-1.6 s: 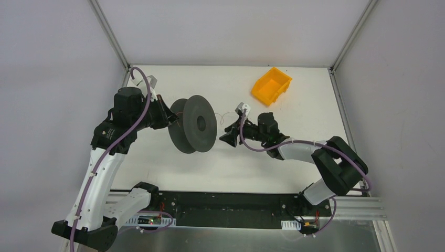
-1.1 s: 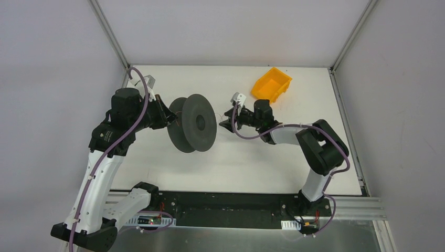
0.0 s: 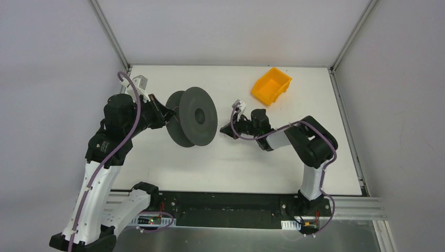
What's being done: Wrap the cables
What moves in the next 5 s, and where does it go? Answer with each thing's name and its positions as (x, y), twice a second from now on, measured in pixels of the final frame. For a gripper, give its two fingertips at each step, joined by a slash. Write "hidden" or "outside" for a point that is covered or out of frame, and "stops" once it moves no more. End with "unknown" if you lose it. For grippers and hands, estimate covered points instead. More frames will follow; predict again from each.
dark grey spool: (192, 117) (185, 112) (177, 108) (187, 124) (190, 134) (197, 132) (204, 124) (207, 116) (203, 113) stops
thin red wire: (203, 118) (201, 132) (199, 146) (209, 135) (217, 127) (220, 129) (221, 136) (222, 141) (213, 120) stops
robot's left gripper: (174, 111)/(175, 111) (168, 99)/(168, 99) (162, 102)/(163, 102) (177, 115)/(178, 115) (181, 123)/(181, 123) (189, 132)/(189, 132) (189, 115)/(189, 115) (190, 109)/(190, 109) (186, 108)/(186, 108) stops
robot's right gripper: (219, 129)/(219, 129) (213, 151)/(213, 151) (203, 156)/(203, 156) (206, 132)/(206, 132) (215, 118)/(215, 118) (230, 115)/(230, 115) (228, 132)/(228, 132) (223, 136)/(224, 135) (222, 140)/(223, 139) (219, 144)/(220, 143) (228, 135)/(233, 131)

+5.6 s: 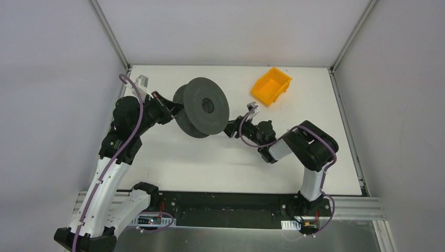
dark grey spool: (201, 108) (196, 107) (191, 107) (186, 106) (187, 119) (193, 129) (197, 132) (198, 135) (207, 139) stops
thin red wire: (206, 114) (202, 119) (199, 125) (195, 130) (198, 142) (202, 133) (199, 131) (199, 132) (207, 133) (209, 131) (210, 129)
robot's left gripper: (182, 104)/(183, 104) (182, 104)/(183, 104) (179, 101)/(180, 101) (172, 101)/(172, 101) (176, 111)/(176, 111) (183, 117)/(184, 118) (188, 120)/(189, 120) (192, 121)/(193, 122) (203, 127)/(203, 127) (206, 127)/(206, 127) (206, 123)/(206, 124)
robot's right gripper: (219, 124)/(225, 122) (215, 127)/(218, 127) (212, 136)/(212, 136) (204, 147)/(204, 147) (206, 153)/(206, 153) (218, 135)/(218, 135) (216, 127)/(216, 127) (218, 115)/(218, 115) (229, 124)/(229, 124) (233, 124)/(233, 124) (236, 122)/(236, 122)

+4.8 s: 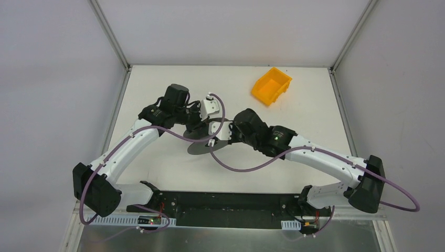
dark grey spool: (208, 136) (207, 135) (206, 133) (205, 134) (208, 136) (211, 138) (214, 139) stops
robot's right gripper: (235, 123)/(235, 123) (236, 119)/(236, 119) (235, 115)/(235, 115) (233, 118)/(233, 118) (237, 124)/(237, 124) (238, 128)/(238, 128) (237, 137)/(237, 137) (232, 137)/(232, 137) (230, 137)/(230, 136) (232, 137)/(234, 134) (233, 136)/(236, 132)

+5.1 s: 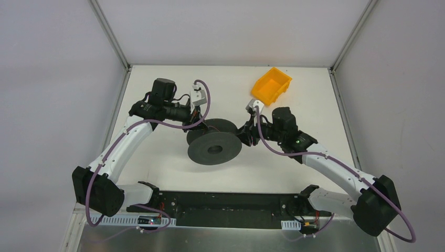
dark grey spool: (214, 142) (215, 143) (219, 137) (221, 131) (220, 128) stops
robot's left gripper: (209, 126)/(210, 126) (210, 127)/(210, 127) (213, 120)/(213, 121) (216, 115)/(216, 115) (214, 113)/(214, 114) (212, 114)/(213, 114) (209, 115)/(211, 115) (209, 115)/(211, 114) (208, 115)/(209, 115) (204, 115)/(206, 115) (198, 113)/(201, 112)
robot's right gripper: (233, 136)/(236, 132) (240, 126)/(246, 121) (244, 125)/(251, 121) (245, 130)/(253, 128) (247, 130)/(255, 129) (247, 129)/(255, 129) (245, 128)/(252, 129) (236, 126)/(242, 129) (235, 124)/(238, 126) stops

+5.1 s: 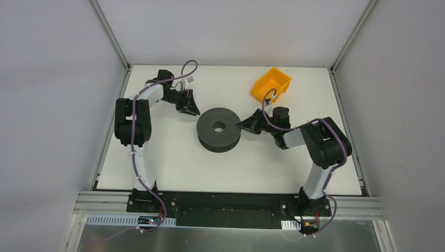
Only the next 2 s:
robot's left gripper: (197, 113)/(200, 113) (191, 111)/(195, 111) (187, 100)/(193, 102) (196, 110)/(210, 119) (183, 113)/(201, 124)
robot's right gripper: (238, 124)/(238, 124) (238, 124)/(239, 125) (242, 120)/(245, 123) (265, 116)/(280, 119) (277, 129)/(294, 135)

